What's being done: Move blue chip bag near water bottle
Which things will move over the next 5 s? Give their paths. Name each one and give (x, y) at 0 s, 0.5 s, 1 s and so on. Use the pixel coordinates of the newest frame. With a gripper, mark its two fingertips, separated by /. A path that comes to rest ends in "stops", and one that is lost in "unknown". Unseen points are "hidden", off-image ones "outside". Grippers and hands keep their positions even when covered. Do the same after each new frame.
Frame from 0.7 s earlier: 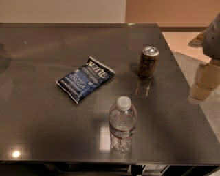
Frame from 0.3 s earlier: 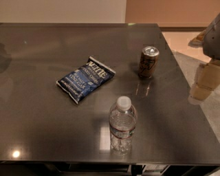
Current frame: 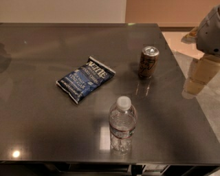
blue chip bag: (86, 80) (86, 80) (86, 80) (86, 80) (86, 80) (86, 80) (84, 83) (82, 87) (83, 89) stops
robot gripper: (183, 41)/(187, 96) (161, 34)/(167, 84) (140, 30)/(148, 74) (122, 33)/(132, 73) (108, 40)/(120, 77) (97, 48)/(112, 81) (93, 59)/(104, 81) (92, 71)/(97, 78) (95, 72)/(97, 75) (96, 71)/(99, 74) (96, 71)/(100, 73)

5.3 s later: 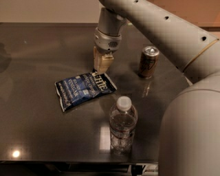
blue chip bag: (85, 89) (85, 89) (85, 89) (85, 89) (86, 90) (90, 90) (97, 90) (103, 92) (114, 95) (116, 98) (118, 101)
robot gripper: (97, 70)/(100, 73) (92, 68)/(102, 80) (87, 65)/(104, 87) (85, 67)/(104, 92) (90, 74)/(102, 90) (97, 77)/(103, 87) (106, 79)/(110, 84) (112, 79)/(116, 84) (123, 80)/(127, 86) (126, 83)/(130, 89) (129, 86)/(132, 91)

